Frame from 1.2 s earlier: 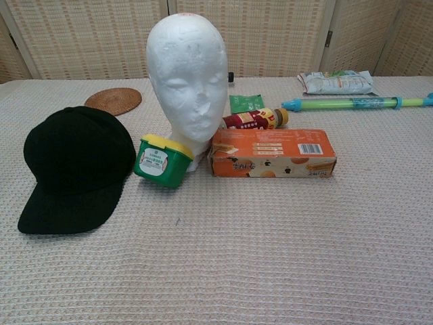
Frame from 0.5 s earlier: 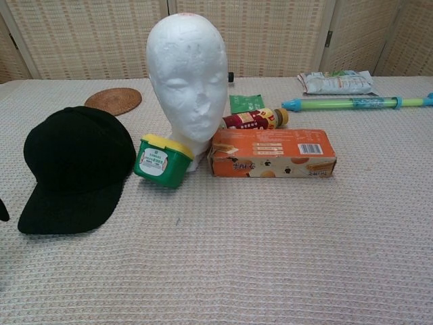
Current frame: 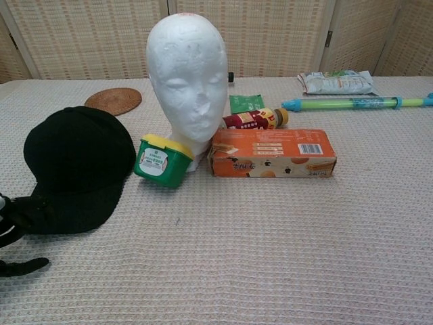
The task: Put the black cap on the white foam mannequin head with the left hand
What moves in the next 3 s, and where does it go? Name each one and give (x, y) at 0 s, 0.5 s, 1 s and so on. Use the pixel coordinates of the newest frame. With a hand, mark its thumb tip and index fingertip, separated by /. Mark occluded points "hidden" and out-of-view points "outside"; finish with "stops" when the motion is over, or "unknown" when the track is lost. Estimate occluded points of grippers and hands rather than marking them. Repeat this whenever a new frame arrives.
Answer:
black baseball cap: (77, 168) (79, 165) (80, 142) (102, 74) (130, 1) (185, 36) (188, 57)
left robot hand: (47, 261)/(51, 211) (54, 234)/(59, 198) (44, 182)/(48, 160) (59, 96)/(62, 82) (85, 8)/(87, 0) (146, 66)/(148, 53) (88, 127)/(95, 67)

